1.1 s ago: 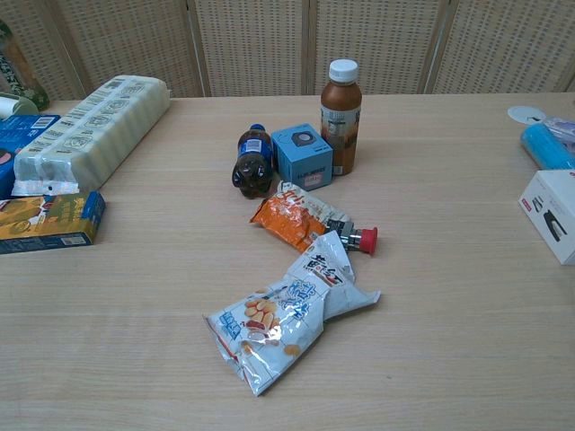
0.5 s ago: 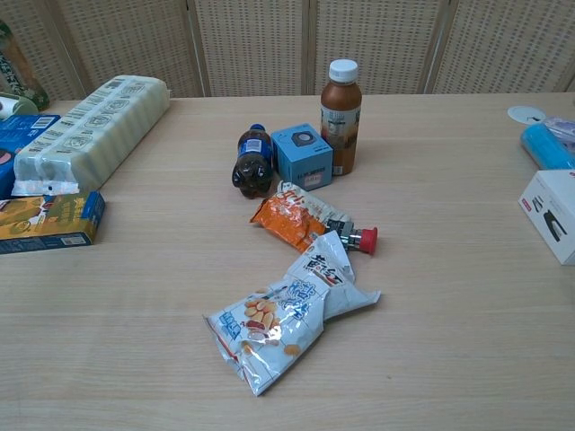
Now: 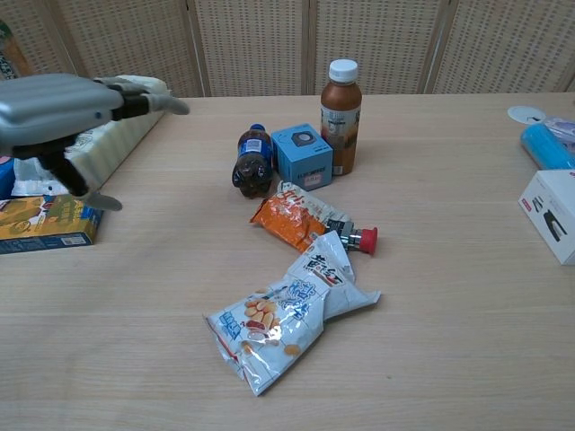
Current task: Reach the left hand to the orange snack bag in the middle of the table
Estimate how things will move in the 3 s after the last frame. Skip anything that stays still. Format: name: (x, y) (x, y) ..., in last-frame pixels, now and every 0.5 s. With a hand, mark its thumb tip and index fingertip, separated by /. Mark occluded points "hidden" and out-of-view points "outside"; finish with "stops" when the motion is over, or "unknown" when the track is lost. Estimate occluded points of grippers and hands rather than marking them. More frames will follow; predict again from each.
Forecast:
orange snack bag: (297, 216) (297, 216) (297, 216) (297, 216) (282, 213) (252, 170) (195, 88)
brown tea bottle with white cap: (340, 119) (340, 119) (340, 119) (349, 115) stops
left robot hand: (119, 206)/(187, 110) (209, 221)/(283, 149) (248, 240)/(319, 177) (268, 240)/(322, 192) (273, 234)/(296, 197) (246, 193)/(265, 149) (193, 113)/(208, 57)

